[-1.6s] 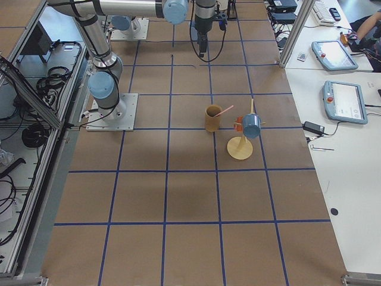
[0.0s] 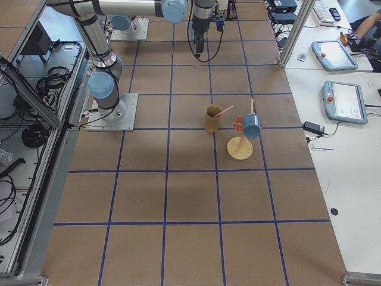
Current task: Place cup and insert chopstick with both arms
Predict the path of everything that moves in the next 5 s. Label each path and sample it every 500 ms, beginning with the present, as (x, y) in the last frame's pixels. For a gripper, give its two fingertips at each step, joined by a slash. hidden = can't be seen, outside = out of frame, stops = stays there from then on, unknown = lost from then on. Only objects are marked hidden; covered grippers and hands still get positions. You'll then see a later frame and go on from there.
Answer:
light blue cup: (195, 31) (195, 31) (195, 31) (195, 31) (195, 31) (195, 31) (196, 31) (199, 32) (207, 34) (214, 43) hidden
right gripper: (198, 57)/(199, 55) (200, 58)/(200, 55) (201, 58)/(202, 56) (206, 72)/(205, 69) (211, 90)/(208, 88) (215, 107)/(210, 103) (220, 112)/(215, 108) (225, 113)/(219, 110) (227, 114)/(221, 110) (229, 112)/(224, 108) (231, 109)/(227, 106)
left gripper: outside outside outside outside outside (196, 22)/(198, 19) (196, 25)/(198, 22) (199, 26)/(200, 24) (206, 28)/(207, 26) (213, 38)/(214, 35) outside

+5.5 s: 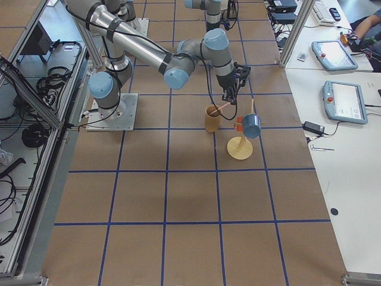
pink chopstick: (221, 108) (225, 96) (228, 82) (229, 61) (229, 50) (227, 46) (225, 41) (224, 41) (223, 45) (222, 49) (221, 51)
right gripper: (234, 104)/(230, 102) (239, 91)/(236, 89) (243, 75)/(240, 73) (243, 53)/(240, 51) (241, 40)/(239, 39) (238, 35)/(235, 33) (234, 30)/(232, 28) (232, 27)/(229, 26) (230, 29)/(226, 26) (228, 30)/(223, 26) (226, 35)/(220, 31)

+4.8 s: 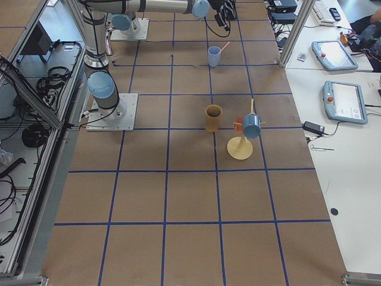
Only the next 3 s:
right gripper: (227, 30)/(221, 26) (223, 42)/(219, 38) (219, 53)/(217, 49) (214, 60)/(213, 56) (208, 61)/(208, 57) (203, 60)/(204, 56) (199, 60)/(201, 55)

